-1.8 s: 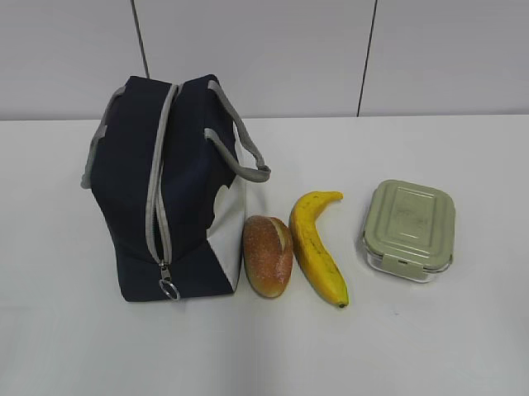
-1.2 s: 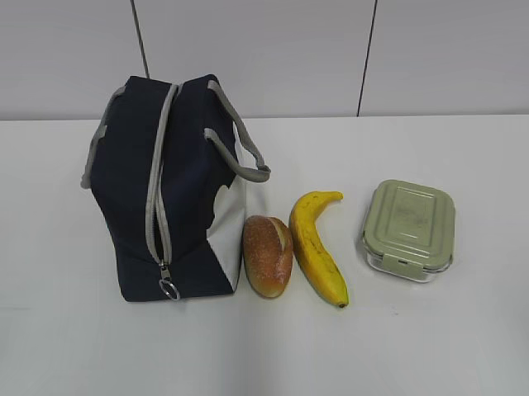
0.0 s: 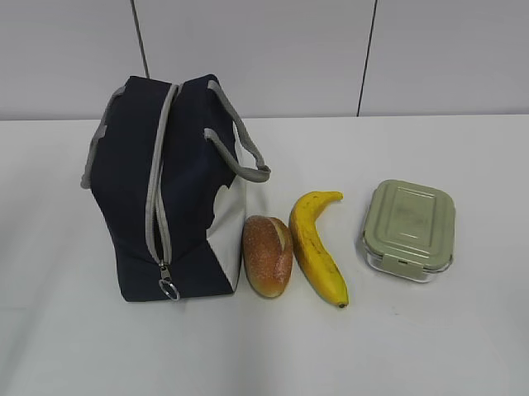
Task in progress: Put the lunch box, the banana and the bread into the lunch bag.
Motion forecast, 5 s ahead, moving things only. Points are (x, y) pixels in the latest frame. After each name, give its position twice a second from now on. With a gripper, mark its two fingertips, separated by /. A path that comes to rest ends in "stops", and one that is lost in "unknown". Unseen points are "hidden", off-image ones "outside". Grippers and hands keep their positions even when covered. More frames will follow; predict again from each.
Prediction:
robot's left gripper: outside outside (5, 103)/(40, 92) (100, 100)/(131, 91) (105, 116)/(135, 109) (109, 129)/(136, 123) (122, 126)/(122, 126) (126, 122)/(126, 122) (128, 120)/(128, 120) stops
robot's right gripper: outside outside outside outside outside outside outside outside outside outside (485, 237)/(524, 255)

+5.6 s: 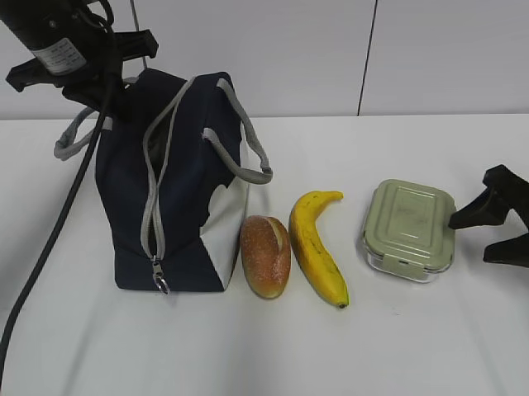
navy lunch bag: (169, 183) (169, 183) (169, 183) (169, 183) (169, 183) (169, 183) (169, 183) (169, 183) (169, 183) (175, 182) (187, 179)
green-lidded lunch box: (408, 230) (408, 230) (408, 230) (408, 230) (408, 230) (408, 230) (399, 219) (387, 204) (359, 159) (291, 79) (286, 56)
robot's left gripper: (129, 117)/(129, 117) (128, 117)/(129, 117) (127, 117)/(128, 117) (127, 117)/(127, 117) (127, 117)/(127, 117) (127, 117)/(127, 117) (127, 117)/(127, 117) (127, 117)/(127, 117) (126, 117)/(127, 117) (138, 116)/(138, 116) (166, 106)/(166, 106)
robot's right gripper: (451, 224)/(482, 252) (452, 217)/(482, 244) (448, 219)/(479, 242) (425, 215)/(458, 242) (417, 229)/(447, 256) (412, 224)/(436, 250) (411, 226)/(426, 243) (406, 217)/(419, 233) (380, 161)/(390, 178) (307, 65)/(319, 88) (305, 46)/(319, 69)

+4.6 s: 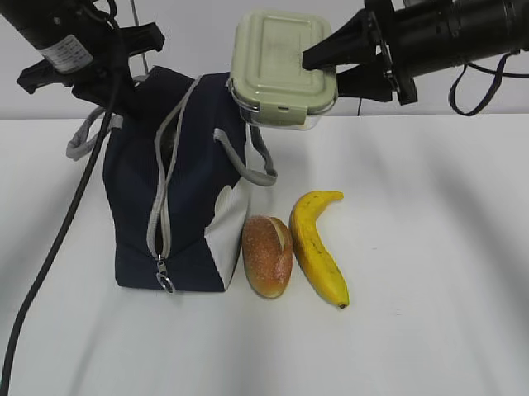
navy lunch bag: (175, 182) (188, 178) (189, 178) (190, 178) (191, 177) (189, 180) (188, 182) stops
green-lidded lunch box: (283, 69) (285, 56) (265, 83) (246, 110) (226, 138) (213, 151) (207, 170) (204, 181) (202, 186) (198, 192) (194, 194)
robot's left gripper: (141, 115)/(142, 115) (169, 105)/(169, 105) (175, 101)/(175, 101) (177, 98)/(177, 98) (176, 98)/(176, 98) (158, 111)/(158, 111) (157, 112)/(157, 112) (156, 113)/(156, 113) (156, 113)/(156, 113) (155, 113)/(155, 113) (150, 116)/(150, 116)
robot's right gripper: (305, 60)/(318, 83) (305, 48)/(319, 71) (266, 71)/(285, 91) (260, 116)/(280, 133) (236, 128)/(258, 143) (210, 151)/(234, 165) (207, 160)/(230, 173) (202, 175)/(224, 189) (203, 180)/(224, 194) (197, 183)/(226, 202) (184, 168)/(214, 185)

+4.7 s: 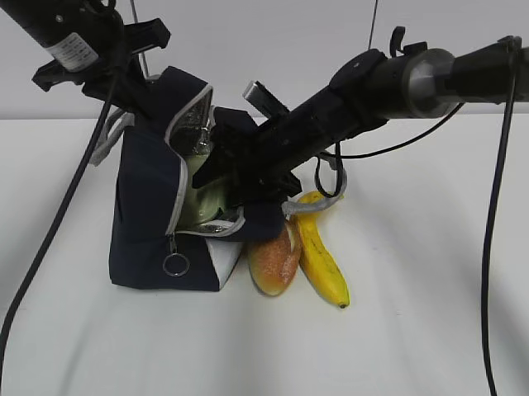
navy lunch bag: (188, 184) (184, 184) (181, 183) (177, 183) stops
green-lidded lunch box: (196, 194) (192, 195) (189, 195) (185, 196) (183, 198) stops
robot's left gripper: (153, 114)/(153, 114) (149, 117)/(149, 117) (144, 119)/(144, 119) (143, 119)/(143, 119) (142, 121)/(142, 121) stops
robot's right gripper: (193, 184)/(223, 202) (183, 161)/(214, 177) (195, 135)/(227, 149) (230, 95)/(267, 104) (284, 76)/(325, 79) (324, 159)/(366, 158) (336, 231)/(377, 227) (303, 252)/(339, 249) (299, 258)/(333, 253) (293, 256)/(326, 251) (301, 260)/(321, 256)

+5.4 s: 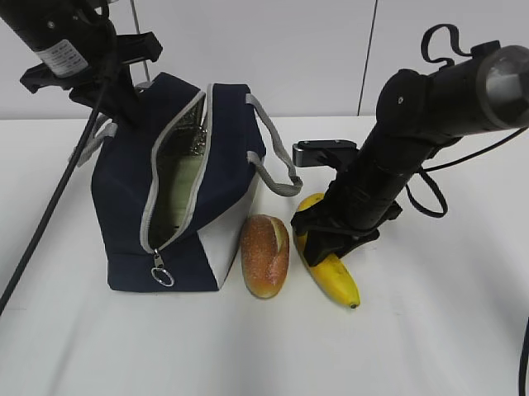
yellow banana: (324, 250) (360, 199) (273, 158) (206, 132) (192, 145) (187, 157) (187, 167) stops
robot's right gripper: (308, 261)/(326, 257) (347, 213)/(366, 205) (287, 130)/(307, 128) (190, 122)/(206, 132) (182, 142)/(196, 153) (175, 136)/(190, 148) (177, 154)/(191, 166) (172, 127)/(186, 142) (177, 132)/(192, 147) (183, 151)/(200, 167) (166, 141)/(195, 172)

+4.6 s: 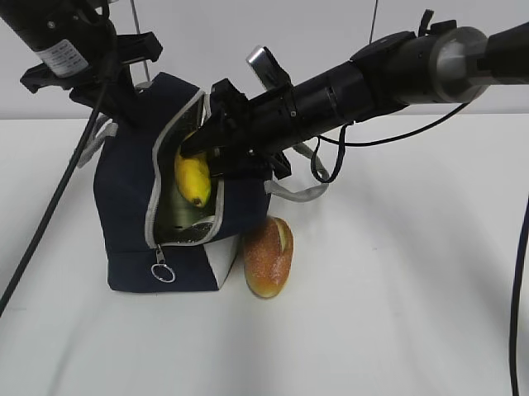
yellow banana: (193, 165) (188, 168) (184, 170) (182, 171) stops
brown bread roll: (268, 257) (267, 256) (266, 256) (265, 256) (265, 256) (265, 256) (265, 256) (264, 256) (263, 256) (265, 257) (297, 242)
robot's right gripper: (182, 149)/(201, 168) (164, 135)/(191, 166) (179, 100)/(214, 127) (241, 167)/(279, 183) (275, 233)/(313, 240) (270, 259)/(307, 272) (264, 232)/(307, 239) (251, 243)/(289, 250) (249, 244)/(280, 249) (253, 249)/(277, 253) (289, 232)/(313, 232)

